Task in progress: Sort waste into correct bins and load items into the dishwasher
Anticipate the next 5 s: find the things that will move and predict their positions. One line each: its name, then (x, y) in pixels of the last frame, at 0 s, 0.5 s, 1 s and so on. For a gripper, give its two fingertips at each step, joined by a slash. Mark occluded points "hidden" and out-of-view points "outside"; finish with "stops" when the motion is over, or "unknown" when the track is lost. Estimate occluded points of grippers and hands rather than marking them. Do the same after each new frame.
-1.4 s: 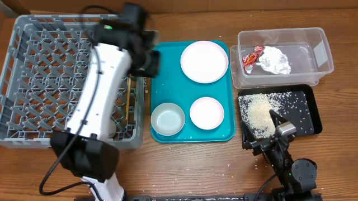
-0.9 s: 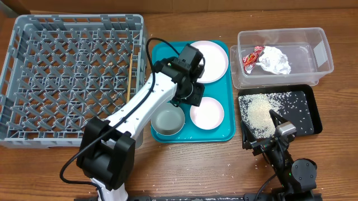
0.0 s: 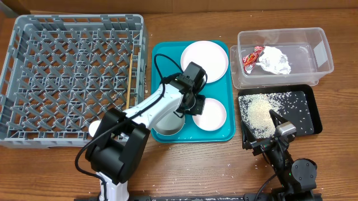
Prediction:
small pink bowl: (209, 114) (161, 97) (112, 80) (85, 71) (87, 74) (93, 76) (103, 76) (113, 88) stops
grey bowl: (168, 119) (168, 119) (168, 119) (168, 119) (168, 119) (168, 119) (168, 119) (168, 119) (168, 119) (171, 118) (157, 98)
robot's left gripper: (195, 110)/(196, 110) (156, 85)/(156, 85) (75, 76)/(75, 76) (76, 71)/(76, 72) (79, 74)/(80, 74) (84, 72)/(85, 72) (106, 74)/(111, 76) (138, 71)/(165, 74) (150, 108)/(171, 108) (154, 118)/(158, 118) (132, 97)/(133, 97)

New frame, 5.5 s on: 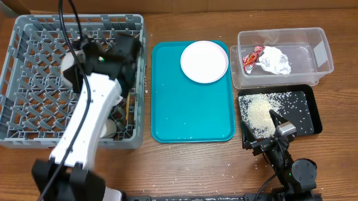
grey bowl: (73, 69) (71, 79) (73, 81) (81, 85) (89, 89) (94, 92) stops
pink plate: (204, 62) (204, 62) (204, 62) (204, 63) (204, 63) (191, 64) (136, 62) (66, 67) (54, 73) (57, 77) (59, 80)
robot's left gripper: (63, 76)/(63, 76) (62, 84)/(62, 84) (64, 85)/(67, 85) (108, 66)/(135, 67) (174, 64)/(193, 60) (178, 84)/(178, 84) (93, 63)/(93, 63) (25, 64)/(25, 64) (24, 73)/(24, 73) (18, 76)/(53, 73) (57, 83)/(98, 80)

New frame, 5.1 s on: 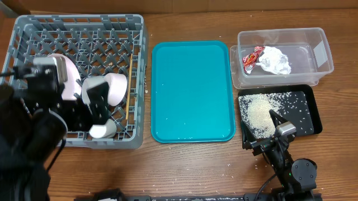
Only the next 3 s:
robot's left gripper: (66, 85)/(107, 85) (76, 75)/(122, 88) (116, 104)/(150, 121) (122, 112)/(152, 124) (125, 115)/(154, 126) stops

